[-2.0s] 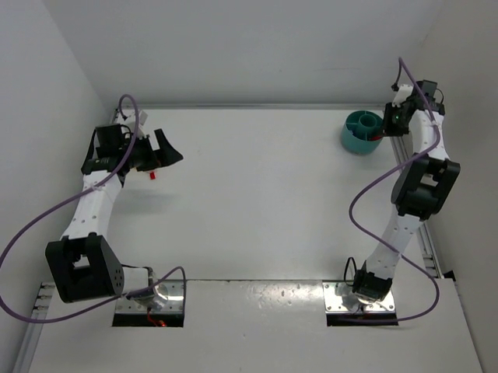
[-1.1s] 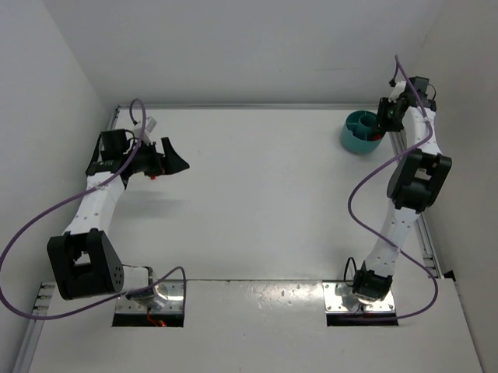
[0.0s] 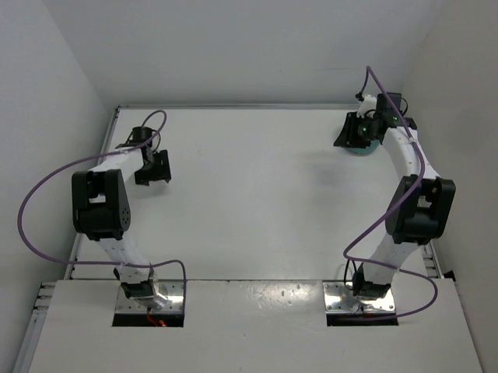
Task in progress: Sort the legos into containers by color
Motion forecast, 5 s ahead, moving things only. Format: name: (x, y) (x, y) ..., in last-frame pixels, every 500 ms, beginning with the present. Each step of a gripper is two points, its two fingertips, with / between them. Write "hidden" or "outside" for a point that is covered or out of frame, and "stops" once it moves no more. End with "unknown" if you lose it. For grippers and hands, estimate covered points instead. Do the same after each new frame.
small red lego: hidden hidden hidden (154, 176) hidden (208, 179) (208, 179) hidden hidden hidden hidden
robot's left gripper: (148, 183)/(166, 181) (151, 183)/(165, 180) (147, 178)/(159, 176) (154, 178)/(157, 177) (195, 169)/(197, 169) (208, 178)/(209, 177) (208, 178)/(209, 178) (208, 178)/(209, 178) (208, 178)/(208, 177) (208, 179)/(208, 178) (192, 172)/(200, 169)
robot's right gripper: (335, 144)/(341, 144) (335, 143)/(340, 144) (335, 143)/(340, 144) (331, 148)/(336, 149) (284, 169)/(289, 166) (235, 183)/(238, 174) (216, 183)/(221, 172) (209, 184)/(214, 174) (205, 184)/(208, 176) (206, 182)/(208, 177) (252, 184)/(255, 180)

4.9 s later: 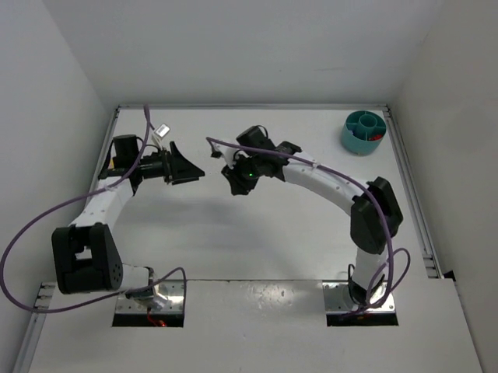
robot's left gripper: (197, 176)/(203, 172) (180, 145)/(199, 149) (173, 141)/(195, 147) (171, 142)/(194, 147) (168, 143)/(192, 147) (163, 143)/(188, 145) (140, 145)/(167, 144) (93, 152)/(120, 146) (124, 154)/(143, 161) (142, 163)/(151, 175) (145, 163)/(150, 175)
robot's right gripper: (235, 190)/(237, 185) (345, 134)/(351, 133) (374, 125)/(380, 125) (377, 126)/(382, 126) (376, 131)/(382, 131) (374, 130)/(383, 130) (371, 117)/(381, 117) (347, 132)/(357, 131) (337, 132)/(346, 130) (327, 134)/(336, 132) (321, 136)/(330, 134)

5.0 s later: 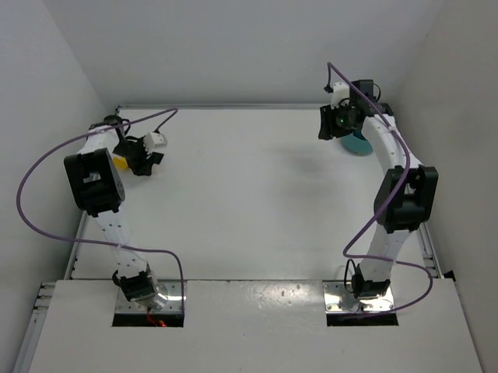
cream lego brick: (152, 169) (159, 174) (174, 180) (207, 172) (221, 166) (224, 166) (228, 165) (246, 157) (256, 165) (241, 172) (235, 172)
robot's left gripper: (147, 164)/(151, 174) (156, 172)/(158, 178) (172, 180)/(174, 185) (201, 168)/(204, 174) (219, 164)/(222, 170) (222, 164)/(226, 170) (221, 165)/(226, 170) (216, 159)/(225, 172) (228, 166)/(233, 168) (236, 170)/(238, 169) (236, 169)/(237, 169)
robot's right gripper: (320, 136)/(329, 134) (313, 138)/(321, 136) (300, 148)/(307, 146) (257, 161)/(262, 166) (230, 170)/(234, 178) (228, 169)/(231, 176) (229, 170)/(230, 173) (250, 163)/(254, 160) (262, 174)/(265, 168) (245, 180)/(247, 173) (245, 178)/(248, 171)

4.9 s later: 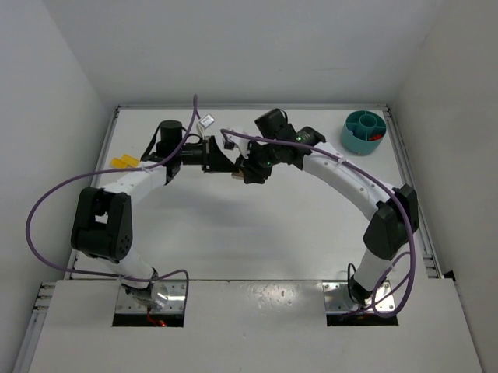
cream lego brick: (239, 173) (224, 169) (222, 168) (223, 171) (225, 172) (226, 173) (307, 124) (389, 108) (396, 108) (388, 110) (380, 111)
robot's left gripper: (237, 169)/(238, 169) (220, 164)/(221, 164) (216, 162)/(218, 162) (218, 167)/(219, 167) (220, 168)/(222, 168) (221, 167)/(222, 167) (212, 167)/(223, 170) (207, 160)/(221, 164) stops
robot's right gripper: (246, 179)/(248, 172) (242, 170)/(249, 161) (238, 165)/(241, 172) (234, 161)/(236, 168) (230, 168)/(232, 173) (228, 173)/(229, 174) (302, 127)/(304, 127) (406, 108)/(409, 108) (395, 117)/(398, 117) (390, 111)/(393, 111) (382, 112)/(385, 112)

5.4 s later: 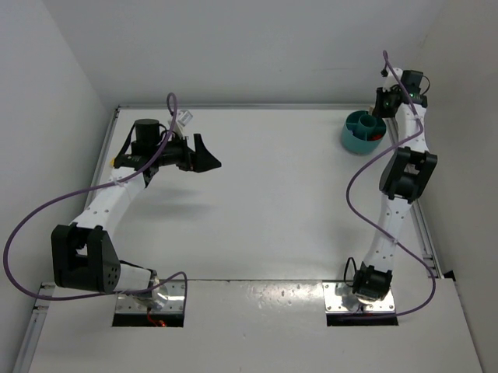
robot's left gripper: (204, 159)/(219, 163) (204, 159)/(219, 163) (204, 159)/(219, 163) (200, 159)/(217, 161) (148, 134)/(173, 136) (146, 144)/(164, 147) (147, 154)/(166, 159) (150, 158)/(164, 161) (148, 158)/(162, 161) (149, 159)/(160, 161) (174, 170)/(181, 172)
robot's right gripper: (376, 113)/(379, 113) (377, 115)/(383, 114) (377, 114)/(383, 113) (385, 92)/(392, 91) (355, 103)/(368, 103) (339, 123)/(351, 123) (335, 121)/(347, 121) (333, 121)/(345, 121) (333, 120)/(344, 120) (332, 120)/(343, 121) (318, 126)/(327, 128)

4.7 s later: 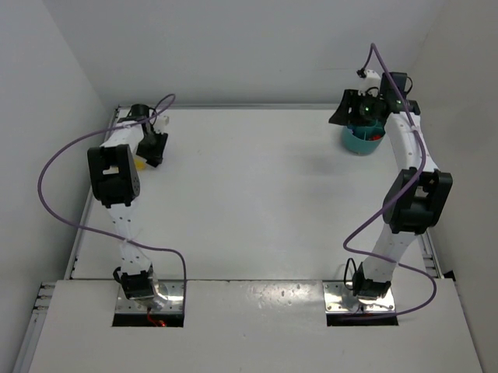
black square lego plate: (153, 161) (166, 168) (170, 170) (170, 170) (170, 170) (172, 171) (208, 175) (229, 177) (240, 179) (242, 176) (306, 113)
robot's left gripper: (152, 160)/(162, 162) (192, 176)/(193, 176) (177, 148)/(191, 153) (160, 166)/(176, 172) (160, 172)/(176, 179) (165, 172)/(175, 177) (196, 179)/(205, 185) (227, 180)/(235, 187) (231, 179)/(239, 187) (230, 175)/(240, 184) (201, 152)/(227, 161)
robot's right gripper: (331, 120)/(342, 121) (301, 143)/(308, 148) (278, 156)/(283, 161) (276, 157)/(282, 161) (276, 158)/(283, 162) (275, 159)/(282, 163) (262, 163)/(268, 166) (245, 172)/(251, 177) (243, 178)/(245, 180) (246, 173)/(246, 173) (311, 111)/(311, 111)

